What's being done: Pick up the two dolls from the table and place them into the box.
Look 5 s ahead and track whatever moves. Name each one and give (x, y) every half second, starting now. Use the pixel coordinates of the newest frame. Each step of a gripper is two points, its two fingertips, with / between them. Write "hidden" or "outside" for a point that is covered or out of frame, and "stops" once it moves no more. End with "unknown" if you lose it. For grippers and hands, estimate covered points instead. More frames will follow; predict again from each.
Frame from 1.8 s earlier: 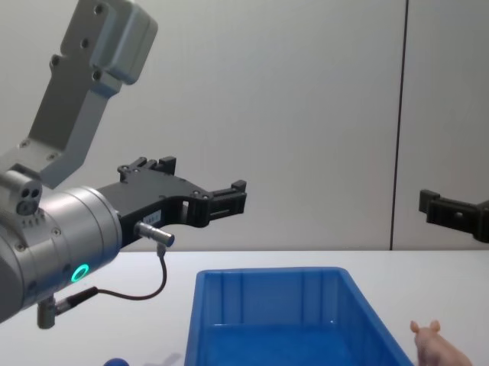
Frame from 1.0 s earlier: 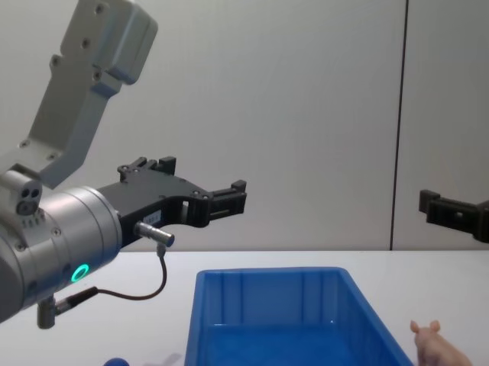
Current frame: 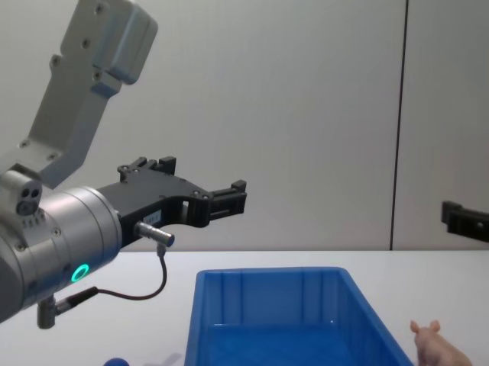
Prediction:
brown toy lion: hidden hidden hidden hidden hidden (486, 279) (428, 249) (332, 284) (274, 338) (262, 348) (262, 348)
robot's right gripper: (445, 216)/outside (483, 259)/outside outside outside outside outside (423, 275)/(443, 272) (330, 260)/(352, 255) (298, 264)/(351, 255) (350, 268)/(415, 259) (402, 290)/(471, 279)

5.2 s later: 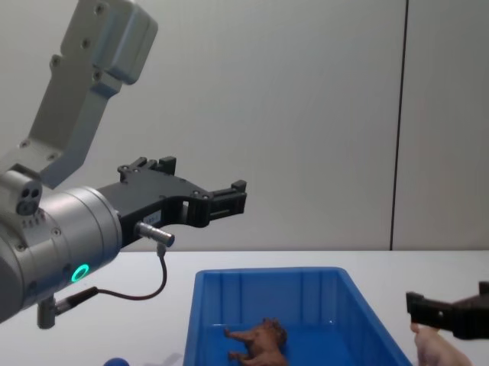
pink toy pig: (440, 354) (440, 354) (440, 354) (418, 306) (371, 250) hidden hidden hidden hidden hidden hidden
robot's left gripper: (171, 169)/(236, 193) (171, 169)/(236, 193) (171, 169)/(236, 193) (171, 169)/(236, 193) (171, 169)/(236, 193) (171, 169)/(236, 193) (171, 169)/(236, 193) (171, 169)/(236, 193) (170, 172)/(235, 196) (138, 203)/(204, 224) (95, 257)/(162, 272)
robot's right gripper: (409, 306)/(477, 295) (406, 346)/(471, 333) outside/(455, 362) (414, 334)/(440, 327) (365, 253)/(390, 246) (299, 238)/(340, 227) (307, 246)/(371, 232) (360, 249)/(428, 237) (383, 252)/(452, 241) (390, 253)/(459, 242) (392, 252)/(462, 242)

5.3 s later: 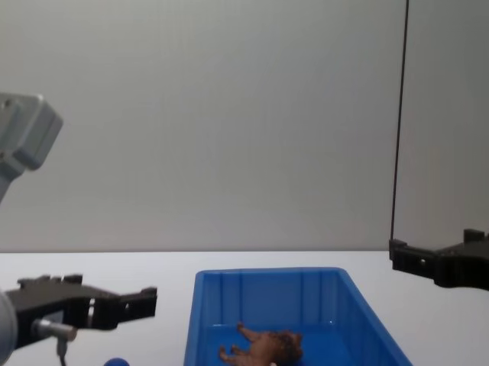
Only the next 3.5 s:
blue rounded toy: (118, 364) hidden (118, 364) (117, 355) (125, 332) (156, 276) hidden hidden
robot's left gripper: (77, 288)/(146, 301) (71, 335)/(141, 347) (92, 364)/outside outside (112, 316)/(128, 320) (162, 249)/(173, 251) (220, 208)/(255, 218) (239, 190)/(302, 207)

